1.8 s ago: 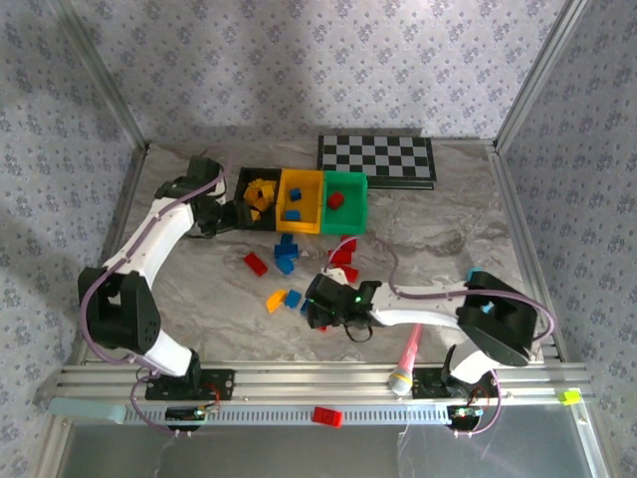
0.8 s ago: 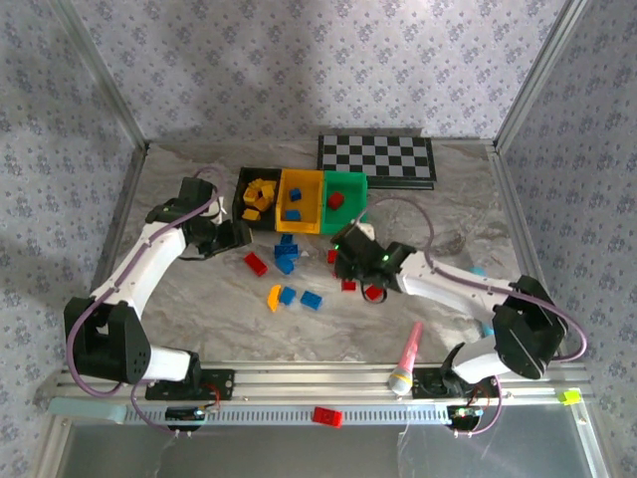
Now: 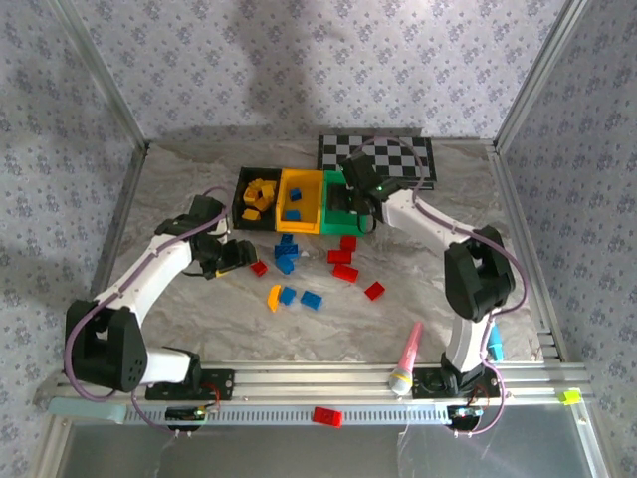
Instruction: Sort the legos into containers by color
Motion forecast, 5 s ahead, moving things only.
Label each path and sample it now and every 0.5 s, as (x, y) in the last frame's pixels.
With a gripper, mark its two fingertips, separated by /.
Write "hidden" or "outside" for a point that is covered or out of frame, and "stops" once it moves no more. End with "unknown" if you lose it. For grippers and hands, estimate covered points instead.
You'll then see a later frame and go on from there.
red lego brick: (256, 264) (256, 264) (257, 265) (259, 266) (283, 216) (334, 193) (339, 210) (339, 213) (339, 213) hidden hidden
red lego brick: (374, 291) (374, 291) (374, 291) (374, 291) (370, 300) (375, 329) (375, 329) (368, 329) hidden hidden hidden
robot's left gripper: (228, 271)/(252, 262) (239, 263)/(262, 255) (246, 265)/(270, 261) (256, 267)/(265, 266) (279, 217)/(288, 216) (331, 193)/(339, 193) (322, 204)/(343, 204) (302, 210)/(323, 211) (258, 249)/(280, 249) (250, 263)/(273, 262) (272, 257)/(294, 258)
robot's right gripper: (334, 199)/(355, 200) (359, 247)/(382, 246) (385, 270)/(409, 273) (371, 283)/(394, 284) (363, 288)/(380, 289) (362, 285)/(377, 286) (355, 315)/(381, 313) (361, 331)/(376, 330) (346, 267)/(358, 268) (332, 203)/(355, 202) (349, 246)/(373, 244)

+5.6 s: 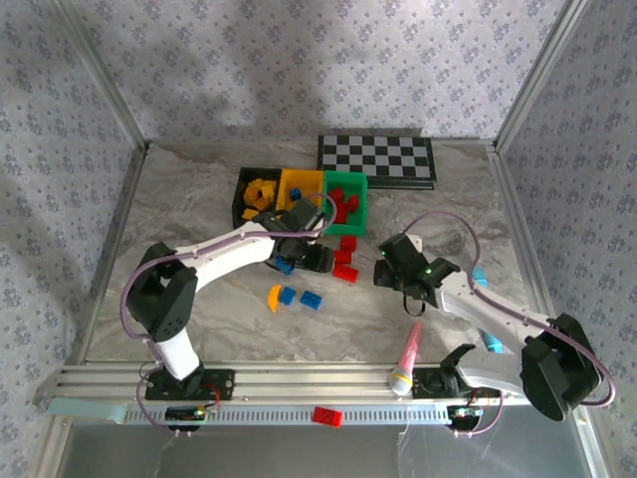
red lego brick: (345, 273) hidden (350, 279) (348, 284) (346, 289) hidden hidden (342, 190) stops
robot's left gripper: (306, 262)/(327, 266) (305, 268)/(326, 271) (287, 264)/(309, 264) (283, 262)/(304, 261) (277, 263)/(299, 262) (268, 266)/(290, 265) (257, 274)/(279, 273) (257, 280)/(279, 278) (271, 275)/(293, 275) (270, 288)/(288, 289) (273, 295)/(279, 295)
robot's right gripper: (382, 272)/(408, 276) (347, 284)/(372, 282) (337, 270)/(357, 266) (333, 281)/(351, 276) (342, 289)/(349, 287) (338, 241)/(346, 240) (335, 194)/(350, 193) (335, 212)/(356, 211) (362, 253)/(386, 253) (362, 259)/(386, 259) (359, 260)/(383, 259)

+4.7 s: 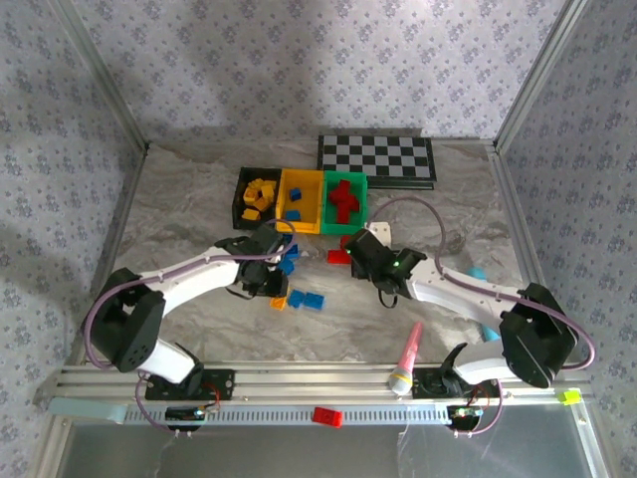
curved yellow lego brick: (280, 298) (282, 297) (283, 297) (283, 297) (273, 280) (252, 198) (258, 203) stops
small blue lego brick: (296, 298) (298, 299) (300, 300) (300, 300) (300, 300) (300, 300) (300, 300) (297, 300) (292, 300) hidden (221, 291)
robot's left gripper: (271, 291)/(282, 292) (268, 295)/(279, 296) (262, 291)/(288, 293) (271, 293)/(290, 296) (271, 287)/(280, 289) (245, 197)/(257, 195) (247, 190)/(267, 185) (236, 231)/(257, 227) (233, 246)/(255, 241) stops
robot's right gripper: (360, 260)/(384, 259) (359, 260)/(383, 259) (357, 261)/(381, 259) (354, 262)/(378, 260) (356, 262)/(380, 260) (352, 263)/(376, 260) (337, 277)/(361, 272) (315, 303)/(338, 296) (303, 301)/(326, 295) (297, 303)/(319, 296) (305, 302)/(320, 298)

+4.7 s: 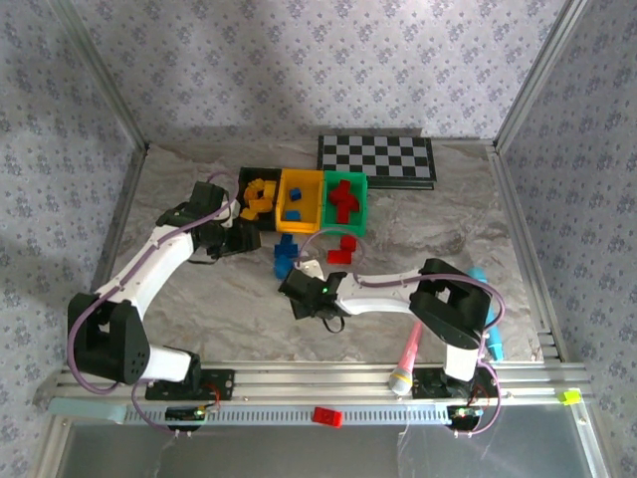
small blue lego brick: hidden (221, 291) (218, 292) (218, 292) (223, 286) (229, 281) (270, 218) (294, 194) stops
robot's left gripper: (235, 249)/(256, 244) (235, 251)/(256, 245) (223, 260)/(244, 252) (208, 281)/(228, 270) (213, 292)/(231, 281) (226, 281)/(228, 280) (263, 219)/(265, 218) (285, 189)/(300, 186) (266, 215)/(283, 213) (236, 246)/(253, 243) (227, 258)/(244, 254)
robot's right gripper: (301, 304)/(322, 298) (308, 299)/(323, 295) (334, 234)/(349, 234) (288, 194)/(309, 191) (298, 220)/(321, 214) (324, 232)/(348, 226) (351, 247)/(376, 245) (368, 263)/(395, 263) (327, 271)/(352, 266) (279, 266)/(303, 259) (275, 260)/(294, 255)

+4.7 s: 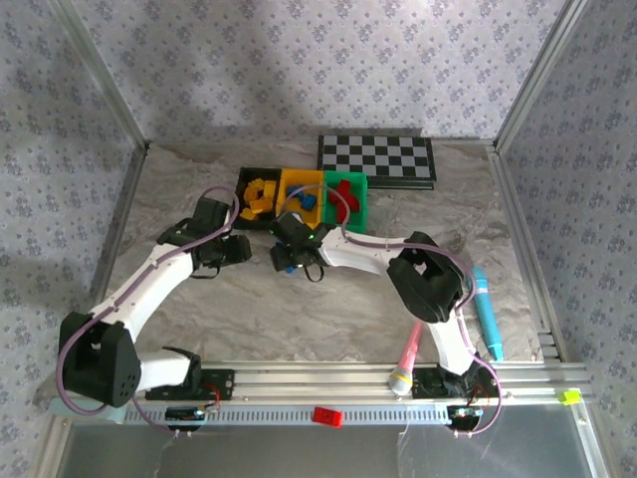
blue lego brick: (288, 263) (285, 266) (282, 269) hidden hidden hidden (295, 205) (295, 205) (295, 205) hidden hidden
robot's left gripper: (228, 256)/(245, 252) (229, 257)/(246, 252) (229, 259)/(246, 254) (230, 264)/(247, 259) (231, 267)/(248, 262) (229, 278)/(250, 270) (241, 272)/(263, 266) (258, 256)/(280, 252) (265, 247)/(289, 248) (274, 245)/(298, 249) (271, 246)/(295, 251)
robot's right gripper: (280, 259)/(301, 253) (274, 268)/(293, 262) (275, 272)/(286, 267) (277, 275)/(287, 271) (280, 227)/(290, 224) (284, 199)/(303, 196) (300, 246)/(317, 241) (326, 251)/(344, 248) (335, 254)/(355, 251) stops

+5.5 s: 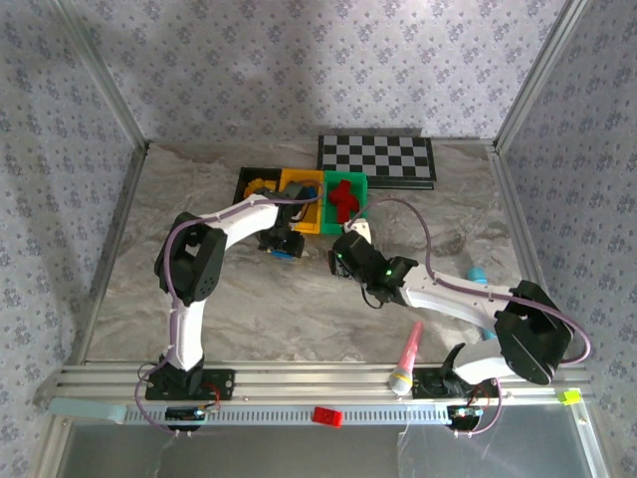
long blue lego brick: (283, 253) hidden hidden hidden (303, 205) stops
robot's left gripper: (274, 252)/(293, 256) (278, 241)/(298, 244) (297, 192)/(317, 194) (293, 175)/(316, 176) (278, 197)/(306, 198) (230, 222)/(259, 217) (206, 241)/(235, 234) (206, 258)/(235, 251) (212, 264)/(240, 256) stops
robot's right gripper: (336, 255)/(355, 252) (336, 255)/(356, 252) (337, 257)/(357, 254) (355, 265)/(375, 263) (342, 274)/(363, 271) (291, 263)/(313, 259) (277, 238)/(297, 235) (279, 240)/(297, 238) (279, 240)/(296, 239) (281, 240)/(292, 239) (282, 258)/(292, 256)

